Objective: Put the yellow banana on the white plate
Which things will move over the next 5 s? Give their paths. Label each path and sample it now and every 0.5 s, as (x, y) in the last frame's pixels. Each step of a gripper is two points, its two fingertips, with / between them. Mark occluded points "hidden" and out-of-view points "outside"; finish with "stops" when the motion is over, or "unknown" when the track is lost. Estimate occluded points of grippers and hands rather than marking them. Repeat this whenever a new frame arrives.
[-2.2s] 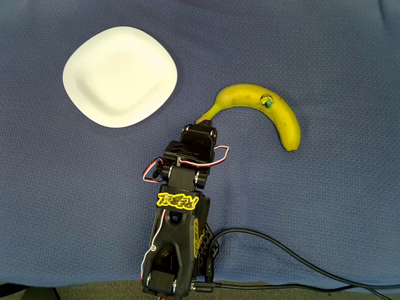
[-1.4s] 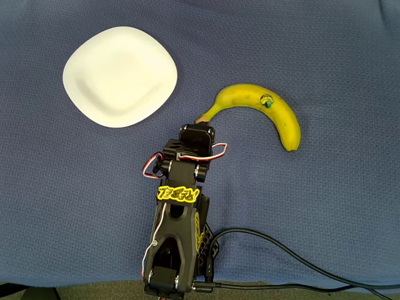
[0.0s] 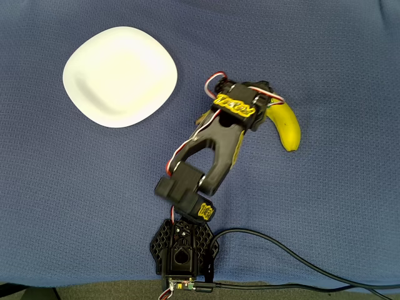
yellow banana: (261, 104) (261, 104) (261, 104) (261, 104) (262, 103) (260, 101) (251, 94) (232, 89) (197, 87) (156, 106) (138, 106)
black robot gripper: (263, 84)/(252, 106) (264, 82)/(250, 109) (265, 80)/(248, 112) (264, 82)/(249, 113) (268, 85)/(255, 111) (265, 85)/(254, 108) (256, 78)/(246, 101) (235, 73)/(228, 96) (198, 70)/(196, 95) (153, 88)/(158, 114) (135, 88)/(143, 113)

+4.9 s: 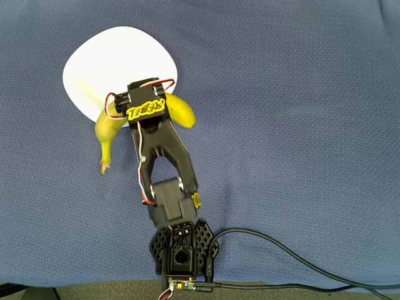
yellow banana: (139, 111) (134, 86) (130, 73) (129, 67) (127, 67) (122, 68) stops
black robot gripper: (136, 93)/(144, 118) (132, 69)/(139, 94) (129, 56)/(135, 80) (128, 51)/(134, 74) (127, 51)/(133, 74) (122, 51)/(129, 74) (122, 45)/(127, 76) (126, 39)/(130, 79) (131, 50)/(137, 85) (153, 69)/(157, 97) (188, 105)/(188, 118)

